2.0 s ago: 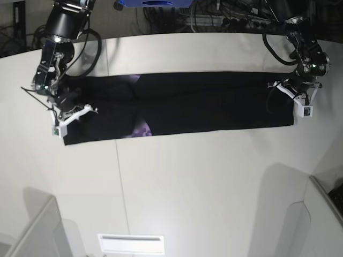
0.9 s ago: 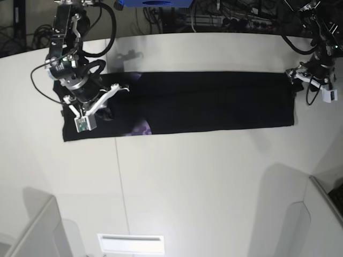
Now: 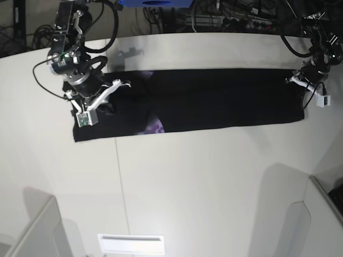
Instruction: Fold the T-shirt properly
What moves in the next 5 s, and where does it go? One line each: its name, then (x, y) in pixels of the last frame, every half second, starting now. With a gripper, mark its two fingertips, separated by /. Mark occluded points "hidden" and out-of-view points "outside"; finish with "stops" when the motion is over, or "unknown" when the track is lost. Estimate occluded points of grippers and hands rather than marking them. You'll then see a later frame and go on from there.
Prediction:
black T-shirt with sun print: (185, 101) (184, 100) (183, 99) (181, 99) (178, 99) stops
robot's left gripper: (293, 98)/(292, 98) (309, 98)/(308, 98) (273, 94)/(271, 94) (239, 93)/(237, 92) (222, 100)/(220, 99) (218, 102)/(216, 101) (211, 100)/(209, 99) (211, 100)/(209, 99) (217, 102)/(197, 95) (178, 105)/(158, 91) (229, 110)/(229, 110)
robot's right gripper: (112, 117)/(112, 117) (116, 115)/(116, 115) (118, 116)/(118, 116) (117, 116)/(117, 116) (117, 117)/(117, 117) (117, 117)/(117, 117) (117, 117)/(117, 117) (117, 117)/(117, 117) (117, 116)/(117, 116) (117, 116)/(117, 116) (97, 121)/(96, 121)

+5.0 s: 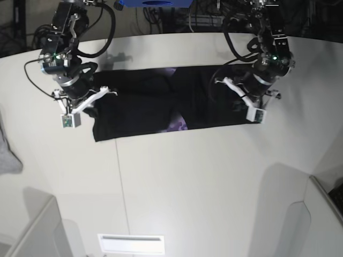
black T-shirt with sun print: (175, 99) (175, 99) (175, 99) (175, 100) (172, 103) (170, 107) (171, 110) (178, 112) (177, 117) (181, 118) (184, 118)
robot's left gripper: (229, 110)/(229, 110) (279, 81)/(279, 81) (270, 84)/(269, 84) (263, 92)/(263, 92) (253, 94)/(253, 94) (236, 101)/(236, 101) (235, 102)/(235, 102) (234, 104)/(234, 104) (214, 114)/(213, 114) stops
robot's right gripper: (97, 121)/(96, 121) (98, 126)/(80, 122) (107, 116)/(92, 112) (114, 112)/(100, 108) (106, 108)/(104, 108) (107, 121)/(104, 121) (135, 121)/(133, 122) (157, 122)/(154, 123) (157, 133)/(154, 134) (174, 133)/(171, 134) (191, 128)/(189, 128)

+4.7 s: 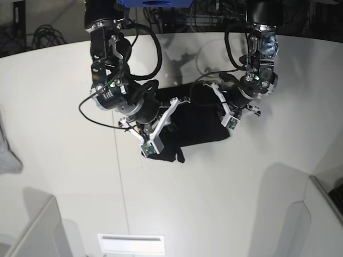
robot's left gripper: (213, 115)/(213, 115) (213, 115)/(213, 115) (238, 111)/(238, 111) (273, 93)/(273, 93) (284, 89)/(283, 89) (284, 89)/(284, 89) (284, 90)/(284, 90) (282, 91)/(282, 91) (282, 90)/(281, 90) (276, 101)/(266, 100) (260, 111)/(241, 113)
robot's right gripper: (176, 132)/(174, 133) (198, 124)/(195, 124) (195, 121)/(193, 122) (198, 119)/(190, 121) (203, 120)/(188, 124) (222, 115)/(208, 121) (221, 122)/(213, 126) (197, 107)/(197, 107) (218, 92)/(218, 93) (185, 115)/(184, 115) (157, 121)/(157, 121)

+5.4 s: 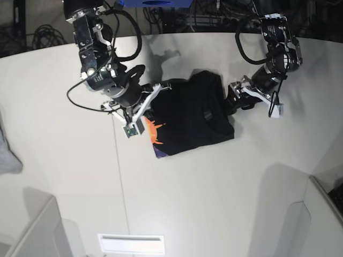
black T-shirt with sun print: (188, 115) (188, 115) (185, 111) (180, 106) (181, 90) (189, 94) (187, 103) (182, 103) (174, 100) (174, 100) (174, 94)
robot's left gripper: (241, 111)/(224, 115) (228, 118)/(212, 123) (221, 114)/(218, 115) (211, 112)/(209, 112) (210, 109)/(208, 108) (205, 121)/(205, 118) (191, 128)/(191, 126) (175, 126)/(175, 124) (168, 124)/(169, 121) (165, 141)/(169, 122) (155, 168)/(160, 139)
robot's right gripper: (154, 119)/(154, 119) (153, 119)/(153, 119) (138, 124)/(138, 125) (124, 121)/(123, 121) (116, 110)/(116, 110) (97, 91)/(97, 91) (102, 85)/(102, 85) stops

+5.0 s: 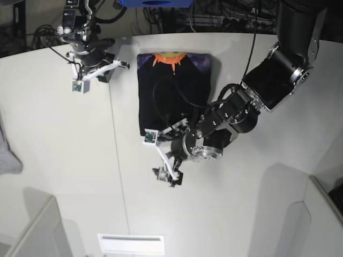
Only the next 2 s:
robot's left gripper: (155, 168)/(160, 139) (191, 165)/(189, 159) (219, 94)/(219, 94) (232, 39)/(232, 39) outside
robot's right gripper: (105, 85)/(105, 84) (93, 86)/(93, 86) (70, 76)/(70, 76) (76, 55)/(76, 56) (90, 9)/(90, 9)

